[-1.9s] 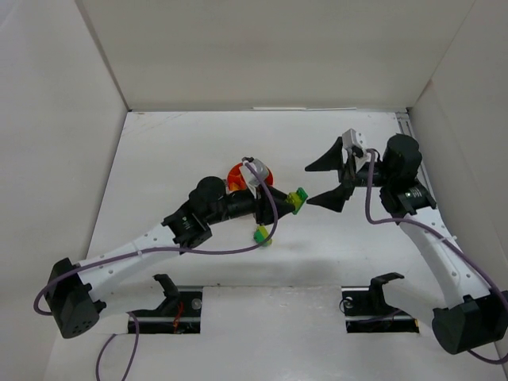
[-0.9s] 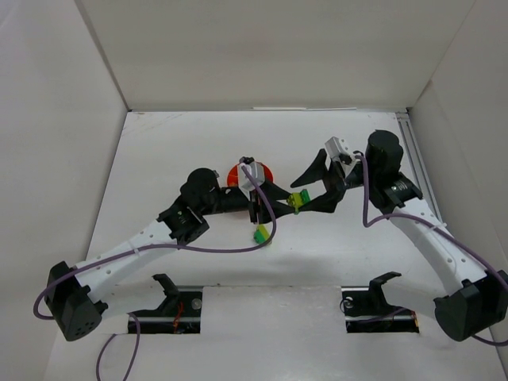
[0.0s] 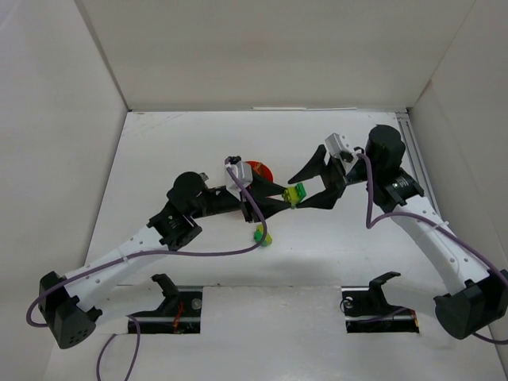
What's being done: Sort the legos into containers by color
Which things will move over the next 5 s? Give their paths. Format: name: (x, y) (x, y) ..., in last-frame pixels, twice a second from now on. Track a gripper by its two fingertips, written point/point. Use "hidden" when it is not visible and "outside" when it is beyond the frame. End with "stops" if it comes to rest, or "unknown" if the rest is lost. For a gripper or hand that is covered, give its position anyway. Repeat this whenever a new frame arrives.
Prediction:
lime green lego brick: (291, 195) (282, 186) (269, 172) (255, 152) hidden hidden hidden hidden hidden hidden hidden
flat dark green lego: (299, 193) (305, 182) (313, 168) (321, 159) (311, 161) (306, 161) (300, 161) (297, 160) (295, 159) stops
robot's left gripper: (288, 191)/(291, 201) (288, 189)/(290, 199) (265, 170)/(271, 177) (249, 154)/(257, 154) (240, 157)/(247, 156) (236, 156)/(244, 155) (236, 159)/(244, 157) (236, 160)/(244, 159) (233, 163)/(241, 161) (232, 173)/(240, 171) (231, 180)/(239, 178)
robot's right gripper: (296, 205)/(288, 183) (293, 201)/(288, 190) (308, 175)/(308, 168) (315, 165)/(321, 160) (307, 168)/(314, 163) (298, 165)/(305, 160) (296, 166)/(303, 160) (294, 166)/(301, 161) stops

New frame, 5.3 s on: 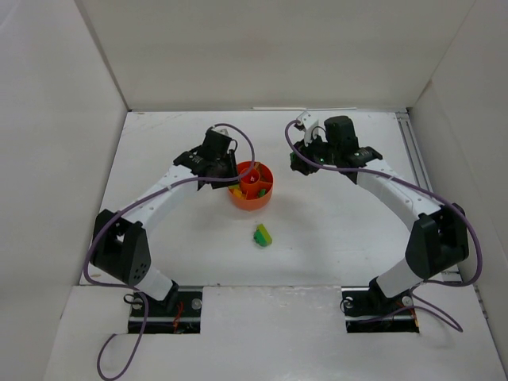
lime green lego brick: (233, 186) (233, 186) (233, 186) (233, 186) (236, 174) hidden hidden hidden hidden hidden (232, 182)
robot's left gripper: (230, 183)/(238, 182) (231, 183)/(239, 182) (231, 183)/(238, 182) (230, 183)/(238, 181) (231, 171)/(239, 169) (234, 167)/(242, 165) (235, 166)/(243, 164) (235, 166)/(243, 164) (236, 166)/(244, 165) (234, 163)/(241, 162) (227, 179)/(235, 177)

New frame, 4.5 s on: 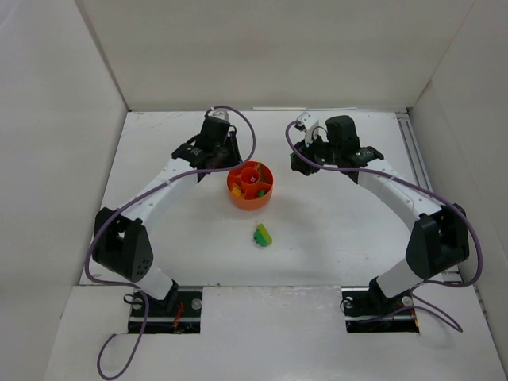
lime green lego brick: hidden (232, 182) hidden (232, 181) hidden (238, 171) (242, 169) stops
flat dark green lego: (293, 159) (293, 159) (293, 159) (293, 159) (293, 159) (293, 159) (294, 159) (294, 159) (293, 159) (290, 161) (284, 165)
robot's left gripper: (233, 163)/(240, 161) (227, 179)/(234, 178) (225, 181)/(233, 179) (228, 175)/(236, 173) (231, 169)/(238, 168) (233, 169)/(241, 167) (232, 168)/(246, 165) (224, 164)/(251, 159) (215, 166)/(242, 159) (206, 172)/(233, 164) (199, 174)/(227, 164)
robot's right gripper: (291, 166)/(297, 160) (291, 165)/(297, 160) (291, 166)/(296, 160) (291, 166)/(296, 160) (291, 166)/(297, 160) (291, 166)/(297, 160) (292, 165)/(297, 160) (292, 165)/(298, 160) (291, 166)/(297, 160) (289, 167)/(294, 161) (282, 171)/(287, 165)

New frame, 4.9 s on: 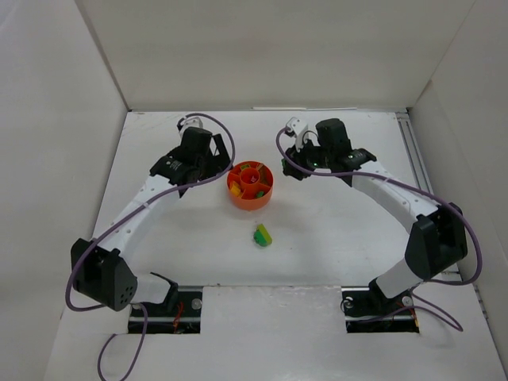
flat dark green lego: (285, 164) (280, 168) (276, 171) hidden hidden hidden hidden hidden hidden hidden (256, 194)
robot's left gripper: (200, 173)/(228, 163) (198, 179)/(227, 170) (203, 178)/(231, 171) (205, 179)/(233, 173) stops
robot's right gripper: (283, 171)/(288, 165) (280, 173)/(285, 166) (271, 181)/(276, 173) (265, 192)/(268, 184) (257, 192)/(261, 185) (255, 193)/(259, 186) (255, 193)/(259, 186) (255, 193)/(259, 186) (253, 196)/(260, 183) (252, 197)/(261, 182) (275, 175)/(292, 156)

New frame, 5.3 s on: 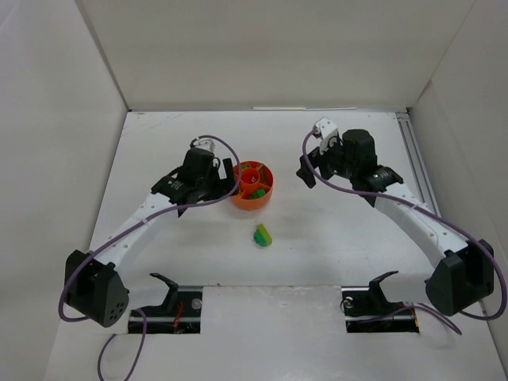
lime green lego brick: (264, 233) (264, 233) hidden hidden hidden (287, 223) (289, 222) (291, 216) (295, 203) (302, 190) (305, 186)
robot's left gripper: (210, 193)/(238, 188) (233, 223)/(260, 221) (254, 240)/(281, 245) (248, 240)/(266, 246) (256, 236)/(268, 243) (263, 232)/(274, 240) (279, 218)/(289, 228) (279, 212)/(288, 222) (276, 207)/(286, 217) (263, 215)/(274, 224) (234, 179)/(248, 178)
robot's right gripper: (296, 172)/(316, 156) (305, 188)/(325, 174) (308, 199)/(329, 184) (306, 204)/(325, 189) (304, 204)/(323, 189) (304, 207)/(320, 192) (293, 207)/(301, 197) (284, 209)/(292, 205) (280, 207)/(284, 204) (296, 192)/(299, 190) (303, 188)/(308, 185)

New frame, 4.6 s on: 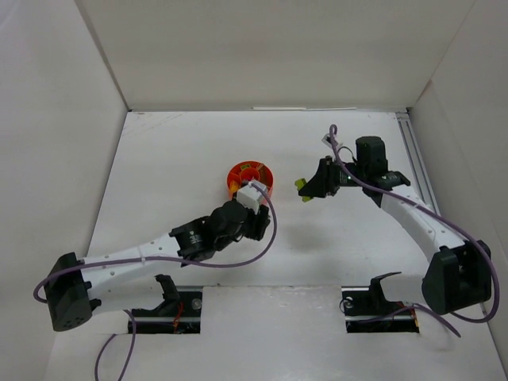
lime green lego brick: (303, 190) (306, 185) (302, 181) (283, 176) (255, 166) (234, 159) (229, 162) (228, 165) hidden (203, 159) (203, 159)
robot's left gripper: (255, 211)/(268, 218) (235, 177)/(248, 177) (233, 171)/(246, 169) (232, 172)/(245, 171) (224, 174)/(237, 172) (216, 179)/(229, 177) (214, 180)/(227, 178) (213, 180)/(227, 178) (213, 180)/(227, 178) (251, 187)/(263, 189) (253, 187)/(272, 190)
robot's right gripper: (298, 191)/(302, 189) (303, 189)/(308, 185) (299, 184)/(304, 180) (285, 181)/(290, 176) (261, 167)/(266, 162) (230, 165)/(235, 159) (230, 162)/(235, 155) (234, 168)/(240, 161) (237, 164)/(243, 156) (286, 150)/(295, 145) (298, 152)/(309, 147)

